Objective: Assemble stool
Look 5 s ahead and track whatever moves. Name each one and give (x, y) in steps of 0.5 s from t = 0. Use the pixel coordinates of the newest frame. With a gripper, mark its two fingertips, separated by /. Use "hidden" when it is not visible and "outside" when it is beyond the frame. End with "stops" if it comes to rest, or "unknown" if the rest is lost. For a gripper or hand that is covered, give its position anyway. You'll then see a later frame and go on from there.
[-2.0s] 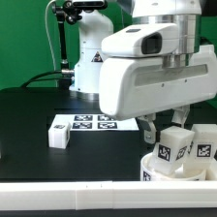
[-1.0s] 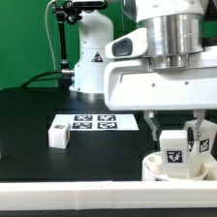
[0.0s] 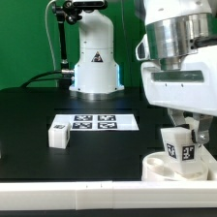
gripper: (185, 137)/(199, 141) (180, 132)/(202, 138) (172, 120)/(209, 123) (164, 127)/(212, 126) (164, 130)/(210, 125) (172, 133)/(204, 126) (172, 135)/(193, 126) (188, 140)/(185, 129) (193, 142)/(176, 130) (193, 146)/(175, 135) (188, 144)/(177, 137)

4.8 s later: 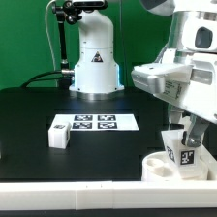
white stool leg: (182, 154) (181, 154) (182, 154) (186, 154) (191, 155) (194, 155) (196, 155) (200, 155) (202, 154) stops
white stool leg: (189, 142) (189, 142) (189, 142) (186, 142) (183, 142) (182, 142) (181, 142) (175, 141) (171, 140) (171, 137) (173, 133)
round white stool seat: (175, 172) (175, 172) (175, 172) (175, 172) (175, 172) (175, 172) (175, 172) (175, 172) (175, 171) (174, 169) (174, 165)
gripper: (188, 144)/(177, 137) (185, 143)/(178, 136) (181, 142)/(186, 136) (177, 139)/(193, 136) (180, 137)/(203, 138) (181, 136)/(205, 139) (186, 137)/(208, 142) (200, 136)/(213, 143) (204, 136)/(212, 143) (209, 136)/(208, 144) (214, 135)/(211, 143)

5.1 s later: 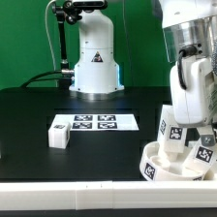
white stool leg: (173, 132) (169, 138) (167, 141) stops
round white stool seat: (174, 164) (173, 170) (173, 173) stops
gripper: (215, 135)/(211, 143) (212, 129)/(210, 141) (179, 117)/(181, 126) (170, 120)/(181, 131) (138, 126)/(157, 136) (137, 126)/(157, 136) (111, 125)/(145, 132) (105, 127)/(147, 130) (47, 130)/(84, 132) (42, 131)/(78, 133) (41, 138)/(78, 138)

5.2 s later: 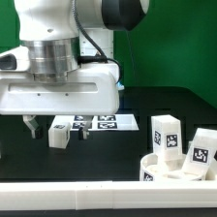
white stool leg: (60, 134) (60, 134) (60, 134) (60, 134) (60, 134) (60, 134) (60, 134) (65, 125) (72, 118) (81, 124) (90, 124)
gripper: (41, 138)/(78, 139) (31, 139)/(67, 141) (34, 139)/(68, 139) (36, 137)/(68, 139) (42, 132)/(74, 133) (41, 136)/(72, 138) (45, 137)/(71, 139) (50, 138)/(65, 139) (67, 118)/(84, 121) (72, 125)/(90, 128) (88, 117)/(109, 118)

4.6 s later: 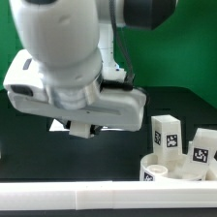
white stool leg: (82, 125) (92, 123) (105, 124) (127, 130) (158, 127) (163, 132) (167, 136) (168, 139) (167, 141) (165, 144) (165, 147)
gripper: (73, 128)/(91, 131) (90, 114)/(112, 115) (91, 123)/(113, 124) (116, 122)/(140, 123) (148, 120)/(171, 121) (150, 122)/(174, 123) (159, 126)/(181, 127) (156, 133)/(177, 134) (155, 132)/(176, 134) (158, 139)/(178, 140) (157, 141)/(177, 142)

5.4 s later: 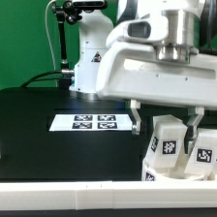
white stool leg: (203, 154) (202, 154) (201, 155) (201, 155) (201, 155) (201, 155) (201, 155) (201, 155) (201, 155) (199, 154) (197, 153)
white stool leg: (169, 140) (169, 141) (169, 141) (169, 141) (169, 141) (169, 141) (169, 141) (169, 141) (168, 141) (164, 141) (159, 141)
white stool leg: (166, 146) (164, 146) (162, 146) (161, 146) (161, 146) (161, 146) (161, 146) (161, 146) (164, 149) (163, 149) (162, 150)
round white stool seat: (175, 172) (174, 172) (174, 172) (173, 173) (173, 173) (173, 173) (173, 173) (173, 173) (173, 173) (171, 173) (168, 173)
gripper: (145, 132)/(185, 135) (132, 116)/(177, 119) (134, 115)/(178, 118) (134, 112)/(177, 114) (145, 115)/(169, 109) (151, 116)/(161, 106) (166, 127)/(154, 112) (162, 140)/(148, 122) (156, 137)/(149, 127) (153, 137)/(147, 127) (150, 136)/(148, 128)

